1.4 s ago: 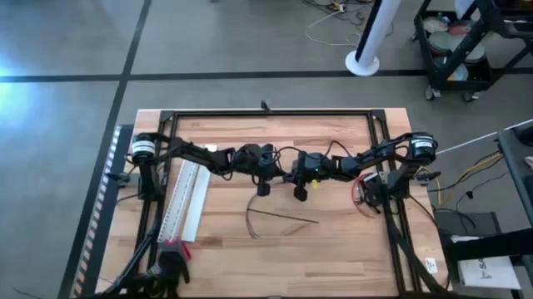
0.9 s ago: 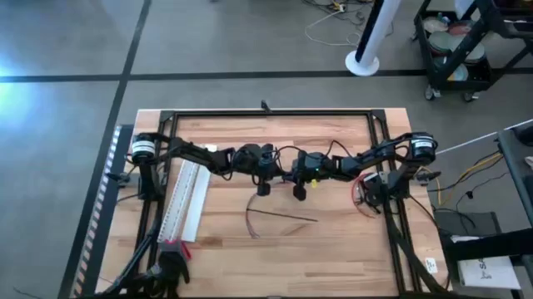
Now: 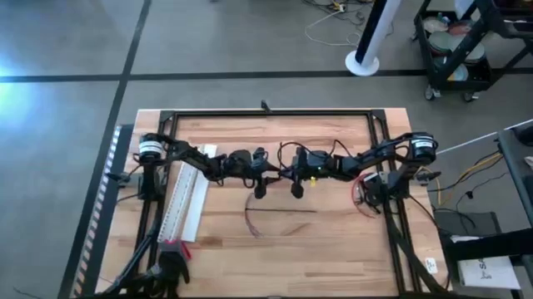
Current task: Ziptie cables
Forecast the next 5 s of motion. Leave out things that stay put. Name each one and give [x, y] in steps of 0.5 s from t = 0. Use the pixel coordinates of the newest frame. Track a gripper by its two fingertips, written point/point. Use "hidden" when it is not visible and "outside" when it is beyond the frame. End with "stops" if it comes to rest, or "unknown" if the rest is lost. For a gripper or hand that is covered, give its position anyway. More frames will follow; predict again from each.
black zip tie: [281, 210] [280, 210] [280, 210] [280, 209] [280, 208] [279, 208] [277, 209] [274, 215] [276, 221] stops
left gripper: [281, 179]/[281, 170] [281, 179]/[281, 172] [281, 179]/[281, 175] [281, 179]/[281, 177] [281, 180]/[281, 178] [281, 181]/[281, 178] [280, 188]/[280, 186] [279, 199]/[281, 198] stops
right gripper: [277, 174]/[277, 172] [278, 174]/[278, 172] [278, 174]/[278, 171] [279, 174]/[279, 171] [277, 179]/[278, 172] [278, 179]/[279, 175] [280, 185]/[279, 181] [282, 197]/[279, 190] [284, 201]/[280, 193] stops

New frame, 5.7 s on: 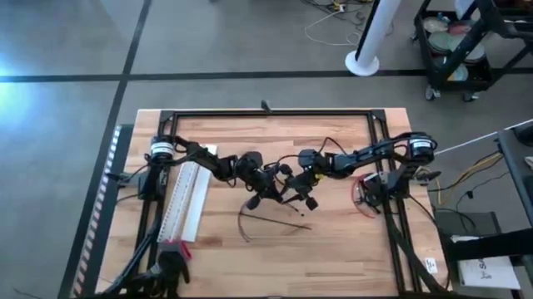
thin cable bundle: [253, 200] [253, 200] [253, 200] [253, 199] [256, 194] [261, 179] [262, 179] [267, 174] [270, 169] [272, 169] [281, 173]
black zip tie: [276, 221] [276, 221] [276, 223] [276, 222] [277, 222] [287, 204] [287, 206] [287, 203] [288, 199] [292, 196] [282, 210]
left gripper: [281, 202]/[283, 200] [281, 202]/[283, 200] [281, 202]/[283, 200] [281, 200]/[282, 199] [281, 190]/[282, 189] [277, 172]/[277, 169] [276, 173]/[277, 170] [252, 168]/[257, 161] [211, 169]/[223, 163] [192, 171]/[202, 170] [207, 172]/[212, 170]
right gripper: [282, 203]/[279, 194] [282, 201]/[279, 195] [281, 199]/[279, 196] [283, 197]/[281, 194] [294, 182]/[291, 170] [293, 180]/[291, 168] [291, 176]/[290, 171] [292, 170]/[292, 167] [294, 165]/[294, 163] [296, 167]/[296, 164] [307, 168]/[307, 166]

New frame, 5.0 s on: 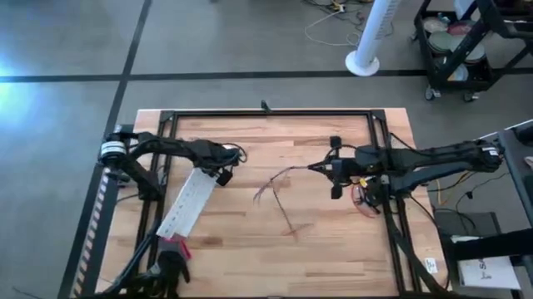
thin cable bundle: [281, 173] [295, 173] [322, 148] [343, 129] [338, 135] [324, 143] [282, 153] [257, 159] [254, 161] [258, 162] [263, 165]
black zip tie: [282, 210] [295, 215] [328, 187] [352, 165] [345, 169] [331, 172] [294, 179] [279, 187] [284, 190] [291, 190] [286, 194]
white slotted cable duct: [190, 194] [238, 188] [269, 196] [294, 203] [294, 206] [286, 197] stops
flat white duct cover: [204, 191] [228, 207] [241, 211] [247, 215] [228, 214] [215, 213] stops
left gripper: [207, 172]/[212, 170] [246, 183]/[248, 180] [272, 196]/[273, 193] [293, 207]/[293, 204] [295, 208]/[295, 205] [284, 197]/[284, 192] [260, 182]/[258, 170] [249, 179]/[244, 162] [252, 183]/[248, 167] [261, 180]/[258, 165] [249, 183]/[248, 175]
right gripper: [307, 168]/[307, 166] [321, 168]/[321, 165] [348, 141]/[348, 138] [369, 119]/[369, 116] [361, 122]/[361, 119] [336, 134]/[337, 131] [299, 144]/[299, 142] [277, 149]/[277, 147] [270, 151]/[270, 149] [273, 156]/[273, 154] [286, 161]/[286, 159]

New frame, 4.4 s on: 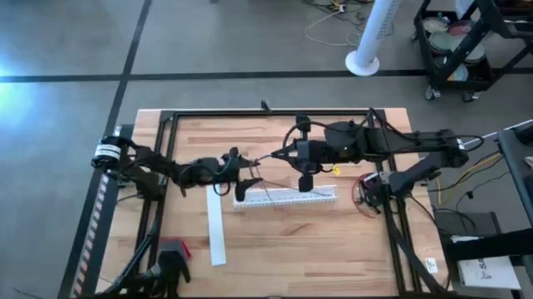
thin cable bundle: [257, 162] [262, 164] [267, 166] [267, 177] [270, 185] [273, 192] [275, 196] stops
black zip tie: [292, 189] [287, 193] [282, 198] [279, 207] [289, 215] [299, 224] [300, 229] [302, 223] [302, 222] [298, 222] [295, 221]
left gripper: [263, 179]/[260, 163] [251, 183]/[250, 173] [239, 186]/[240, 183] [225, 186]/[226, 183] [225, 192]/[226, 189] [229, 199]/[231, 197] [233, 202]/[235, 200] [234, 200]/[236, 197] [229, 198]/[232, 192] [235, 198]/[236, 190] [240, 198]/[240, 188]
right gripper: [271, 155]/[271, 154] [284, 160]/[283, 158] [296, 164]/[296, 162] [302, 176]/[301, 173] [305, 182]/[305, 179] [308, 187]/[307, 185] [309, 193]/[308, 190] [311, 194]/[310, 190] [307, 198]/[306, 191] [304, 201]/[303, 194] [301, 204]/[300, 196]

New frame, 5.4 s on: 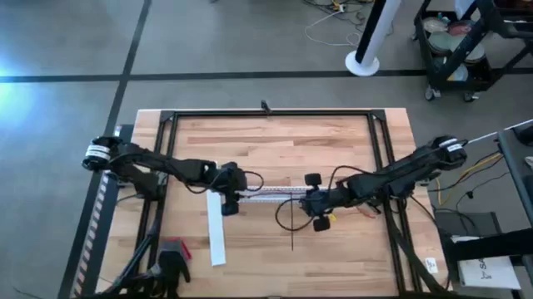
left gripper: [244, 198]/[243, 187] [256, 201]/[254, 187] [262, 202]/[260, 189] [264, 202]/[263, 191] [264, 202]/[263, 191] [265, 201]/[264, 191] [268, 201]/[267, 191] stops
right gripper: [299, 206]/[298, 199] [292, 208]/[291, 203] stops

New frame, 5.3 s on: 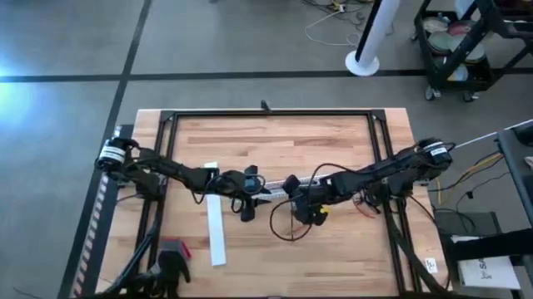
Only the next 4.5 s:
left gripper: [272, 202]/[272, 193] [272, 201]/[272, 193] [272, 201]/[272, 193] [272, 201]/[272, 193] [272, 201]/[272, 193] [272, 198]/[272, 190] [272, 198]/[272, 190] [278, 196]/[277, 189] [285, 195]/[284, 187] [291, 194]/[290, 185]
right gripper: [292, 208]/[291, 205] [292, 205]/[291, 203] [292, 206]/[291, 203] [292, 207]/[291, 204] [292, 207]/[291, 204] [293, 208]/[291, 206] [295, 205]/[293, 202] [295, 202]/[294, 199] [296, 199]/[294, 197] [297, 197]/[295, 194]

